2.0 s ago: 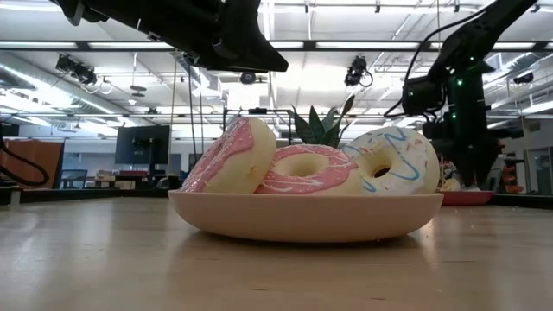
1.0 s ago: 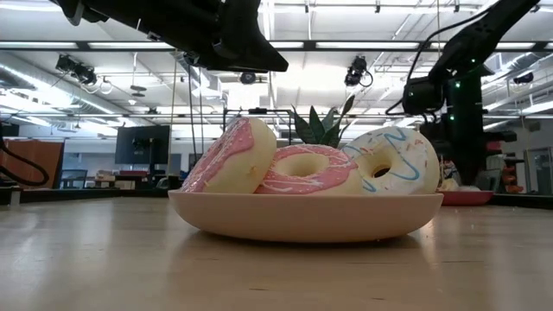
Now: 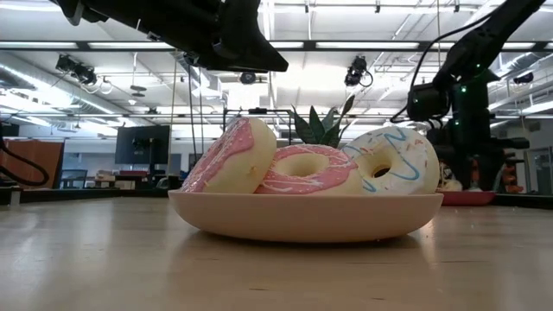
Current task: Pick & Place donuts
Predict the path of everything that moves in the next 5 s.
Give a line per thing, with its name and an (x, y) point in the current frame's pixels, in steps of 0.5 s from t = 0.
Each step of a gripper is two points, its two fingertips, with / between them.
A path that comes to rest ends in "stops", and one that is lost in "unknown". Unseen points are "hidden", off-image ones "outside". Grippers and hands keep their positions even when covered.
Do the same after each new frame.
pale frosted donut: (461, 190) (467, 189) (474, 187) (477, 190) (478, 194) stops
robot's left gripper: (268, 68)/(286, 67) (268, 68)/(286, 67) (267, 70)/(285, 70) (267, 70)/(285, 70) (267, 70)/(285, 70) (267, 71)/(284, 71) (226, 68)/(234, 67) (221, 80)/(221, 80) (187, 53)/(187, 53) (164, 45)/(164, 45) (154, 45)/(154, 45)
robot's right gripper: (466, 195)/(486, 192) (477, 193)/(478, 193) (482, 183)/(483, 182) (481, 181)/(483, 181) (483, 187)/(491, 184) (459, 170)/(475, 163) (416, 149)/(414, 153) (414, 118)/(413, 118) (434, 66)/(433, 67) (463, 35)/(462, 35) (483, 28)/(483, 28)

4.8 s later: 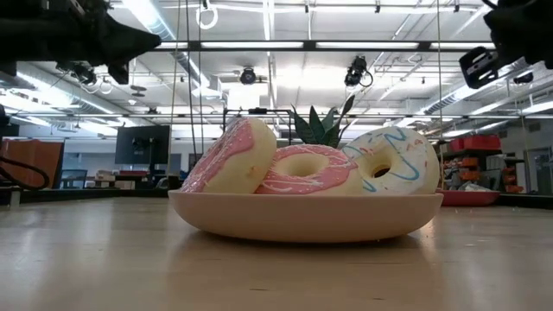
robot's left gripper: (162, 42)/(162, 42) (145, 44)/(145, 44) (144, 75)/(144, 75) (138, 73)/(138, 73) (139, 79)/(139, 79) (139, 69)/(139, 69) (139, 67)/(139, 67) (135, 63)/(134, 63) (135, 63)/(134, 63) (128, 74)/(128, 74) (128, 74)/(128, 74)
robot's right gripper: (489, 17)/(488, 17) (471, 42)/(471, 42) (465, 45)/(464, 45) (453, 61)/(452, 61) (436, 74)/(436, 74) stops

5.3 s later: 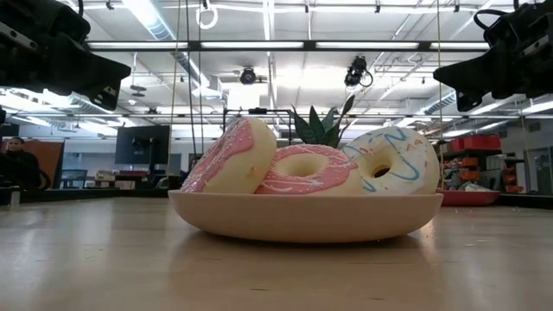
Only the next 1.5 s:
robot's left gripper: (129, 73)/(128, 73) (138, 72)/(138, 72) (138, 59)/(138, 58) (139, 62)/(139, 62)

